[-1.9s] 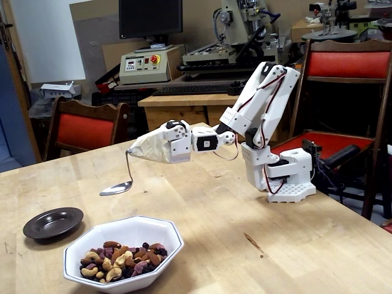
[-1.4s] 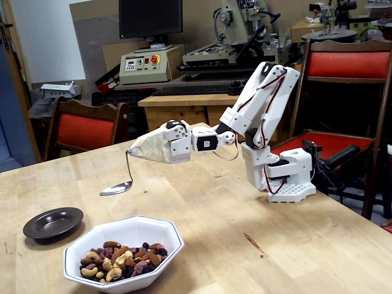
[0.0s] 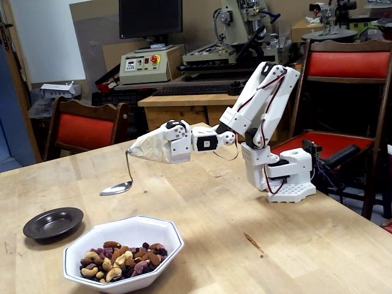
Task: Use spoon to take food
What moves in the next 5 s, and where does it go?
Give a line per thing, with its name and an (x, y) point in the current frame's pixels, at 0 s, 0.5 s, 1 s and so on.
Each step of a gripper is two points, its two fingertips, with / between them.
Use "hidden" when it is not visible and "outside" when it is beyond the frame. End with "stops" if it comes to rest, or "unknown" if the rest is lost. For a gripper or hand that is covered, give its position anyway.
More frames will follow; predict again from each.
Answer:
bent metal spoon: (122, 181) (129, 190) (135, 198) (142, 202) (140, 202) (138, 213) (136, 228) (131, 232) (126, 234) (121, 235) (119, 233)
gripper: (129, 148)/(129, 148) (130, 149)/(130, 149) (144, 159)/(144, 159) (157, 164)/(157, 164) (152, 162)/(152, 162) (141, 185)/(141, 185) (138, 197)/(138, 197) (125, 202)/(125, 202) (121, 202)/(121, 202) stops

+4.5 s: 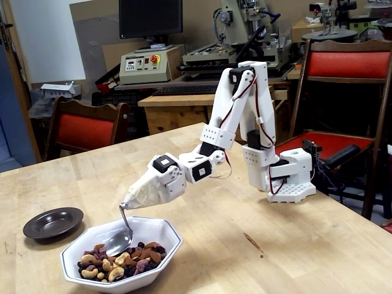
bent metal spoon: (121, 235) (119, 233) (118, 233) (121, 234) (124, 236) (124, 236) (132, 239) (137, 241) (138, 242) (141, 242) (142, 238)
brown almond: (137, 254) (136, 253) (135, 252) (136, 252) (136, 252) (137, 251) (134, 258) (132, 263) (133, 263) (134, 261) (135, 254)
purple dried fruit cube: (132, 251) (131, 250) (130, 250) (131, 250) (132, 250) (132, 251) (127, 256) (125, 259) (126, 260) (128, 258) (128, 254)
gripper: (121, 202)/(121, 202) (121, 202)/(121, 202) (121, 202)/(121, 202) (137, 215)/(137, 215) (139, 216)/(139, 216) (139, 216)/(139, 216) (152, 222)/(152, 222) (158, 225)/(158, 225) (158, 225)/(158, 225) (157, 220)/(157, 220) (154, 196)/(154, 196)

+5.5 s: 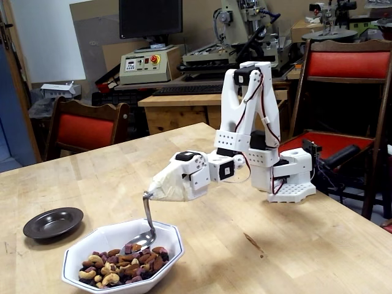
bent metal spoon: (143, 235) (129, 226) (117, 219) (114, 215) (111, 211) (95, 194) (83, 185) (77, 182) (78, 174) (80, 167) (80, 167)
brown almond: (136, 247) (121, 238) (109, 229) (106, 226) (102, 222) (86, 204) (74, 195) (68, 192) (70, 182) (72, 175) (72, 175)
purple dried fruit cube: (128, 249) (113, 238) (102, 229) (98, 226) (96, 221) (80, 203) (68, 193) (62, 190) (64, 180) (67, 173) (67, 173)
gripper: (152, 192)/(152, 192) (131, 184)/(131, 184) (124, 180)/(124, 180) (122, 179)/(122, 179) (118, 175)/(118, 175) (109, 164)/(109, 164) (96, 160)/(96, 160) (86, 150)/(86, 150) (85, 141)/(85, 141) (87, 137)/(87, 137) (87, 137)/(87, 137)

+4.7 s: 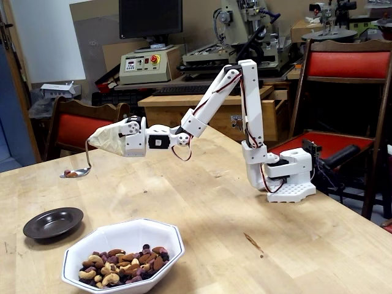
bent metal spoon: (80, 167) (80, 167) (72, 168) (67, 170) (65, 171) (67, 175) (70, 179) stops
brown almond: (72, 175) (72, 175) (64, 176) (60, 177) (58, 178) (62, 182) (65, 186) (65, 189) (65, 190) (66, 187) (66, 186)
purple dried fruit cube: (67, 173) (67, 173) (59, 174) (54, 176) (53, 176) (56, 180) (60, 184) stops
gripper: (87, 137)/(87, 137) (87, 137)/(87, 137) (81, 142)/(81, 142) (71, 140)/(71, 140) (71, 140)/(71, 140) (71, 140)/(71, 140) (72, 150)/(72, 150) (74, 157)/(74, 157) (72, 161)/(72, 161) stops

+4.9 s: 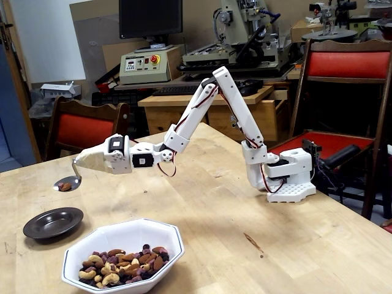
bent metal spoon: (70, 181) (70, 177) (68, 178) (67, 178) (63, 186) (61, 191) (62, 194) (63, 200) (63, 204) (64, 206) (65, 199)
purple dried fruit cube: (61, 186) (62, 182) (60, 184) (59, 185) (41, 228) (29, 259) hidden hidden hidden hidden hidden
gripper: (72, 161)/(72, 161) (72, 160)/(72, 160) (71, 164)/(71, 164) (71, 165)/(71, 165) (69, 171)/(69, 171) (70, 174)/(70, 174) (70, 174)/(70, 174) (70, 175)/(70, 175) (70, 176)/(70, 176) (70, 176)/(70, 176) (70, 170)/(70, 170)

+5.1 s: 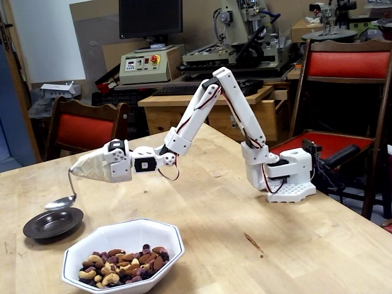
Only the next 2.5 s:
bent metal spoon: (65, 197) (66, 193) (65, 191) (72, 193) (81, 195) (90, 197)
gripper: (70, 167)/(70, 167) (71, 164)/(71, 164) (71, 165)/(71, 165) (76, 162)/(76, 162) (77, 164)/(77, 164) (92, 176)/(92, 176)

